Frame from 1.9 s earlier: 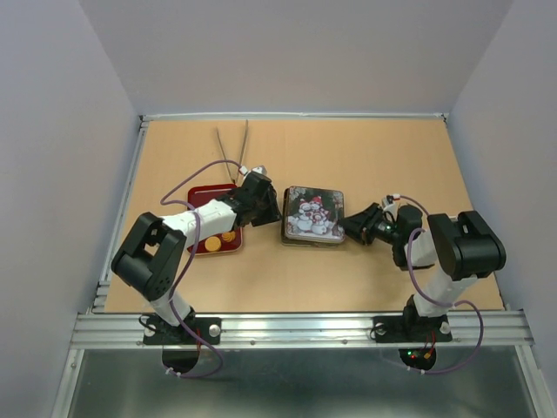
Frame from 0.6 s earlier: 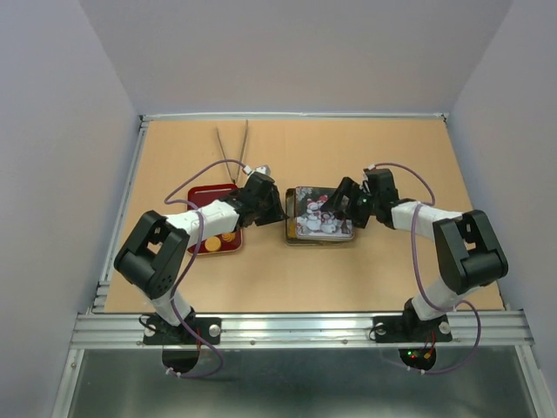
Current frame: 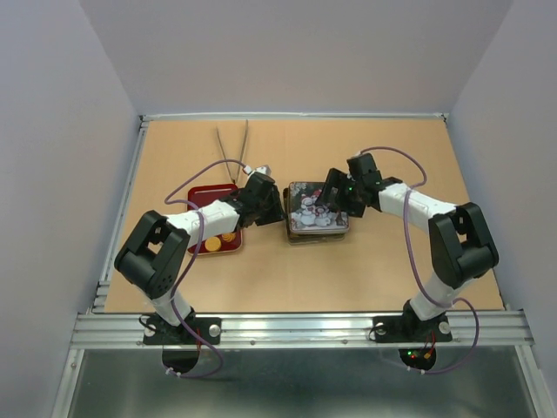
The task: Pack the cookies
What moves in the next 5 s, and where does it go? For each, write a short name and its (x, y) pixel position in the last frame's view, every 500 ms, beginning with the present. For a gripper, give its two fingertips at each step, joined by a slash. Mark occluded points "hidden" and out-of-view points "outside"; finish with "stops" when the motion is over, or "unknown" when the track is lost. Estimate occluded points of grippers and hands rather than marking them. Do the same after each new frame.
robot's left gripper: (276, 219)/(286, 217) (276, 219)/(286, 217) (276, 219)/(286, 217) (276, 219)/(285, 217) (277, 219)/(286, 217) (279, 220)/(289, 219) (283, 228)/(292, 227) (284, 230)/(293, 228) (284, 230)/(293, 229) (282, 229)/(291, 228) (263, 212)/(272, 210)
robot's right gripper: (315, 203)/(339, 213) (313, 202)/(337, 211) (313, 202)/(337, 210) (313, 199)/(336, 206) (315, 199)/(335, 207) (317, 199)/(338, 206) (319, 198)/(342, 204) (320, 189)/(343, 194) (323, 187)/(347, 193) (339, 164)/(364, 169) (353, 226)/(361, 229)

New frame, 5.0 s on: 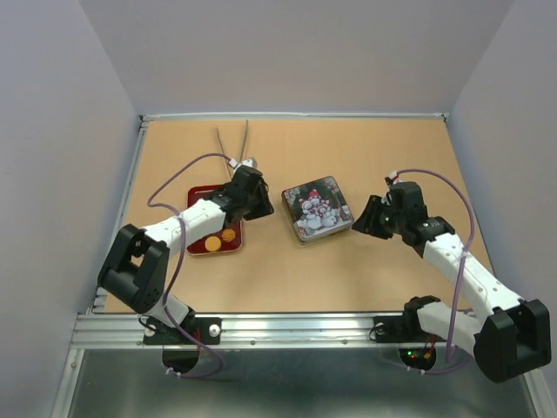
robot's left gripper: (263, 212)/(272, 209) (254, 206)/(263, 204) (254, 207)/(263, 204) (252, 209)/(262, 206) (252, 209)/(261, 206) (252, 211)/(261, 208) (258, 206)/(267, 203) (294, 167)/(303, 165) (294, 178)/(302, 177) (292, 156)/(301, 155) (290, 182)/(298, 182)
robot's right gripper: (353, 226)/(361, 229) (345, 239)/(350, 241) (334, 242)/(338, 243) (331, 235)/(334, 236) (327, 238)/(331, 239) (325, 235)/(328, 236) (323, 228)/(325, 229) stops

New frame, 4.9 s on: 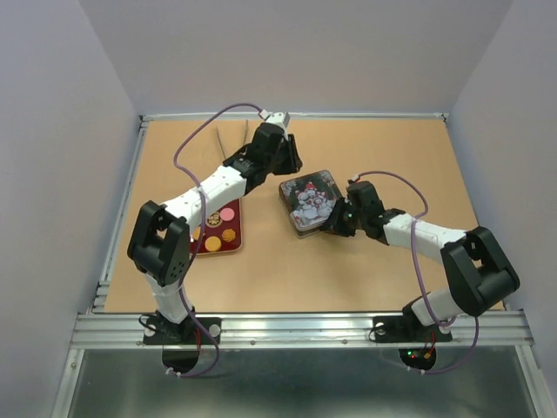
robot's left gripper: (293, 165)/(301, 164) (295, 187)/(302, 186) (294, 172)/(302, 171) (291, 165)/(299, 164) (283, 166)/(291, 164) (283, 177)/(290, 176) (287, 185)/(294, 184) (288, 188)/(295, 187) (288, 186)/(295, 185) (285, 169)/(293, 168) (260, 143)/(274, 142)
robot's right gripper: (321, 228)/(324, 229) (321, 228)/(324, 229) (320, 226)/(325, 228) (318, 217)/(328, 221) (320, 188)/(330, 191) (328, 172)/(328, 172) (329, 177)/(329, 177) (329, 179)/(329, 179) (329, 179)/(329, 179) (326, 178)/(327, 178) (335, 124)/(359, 130)

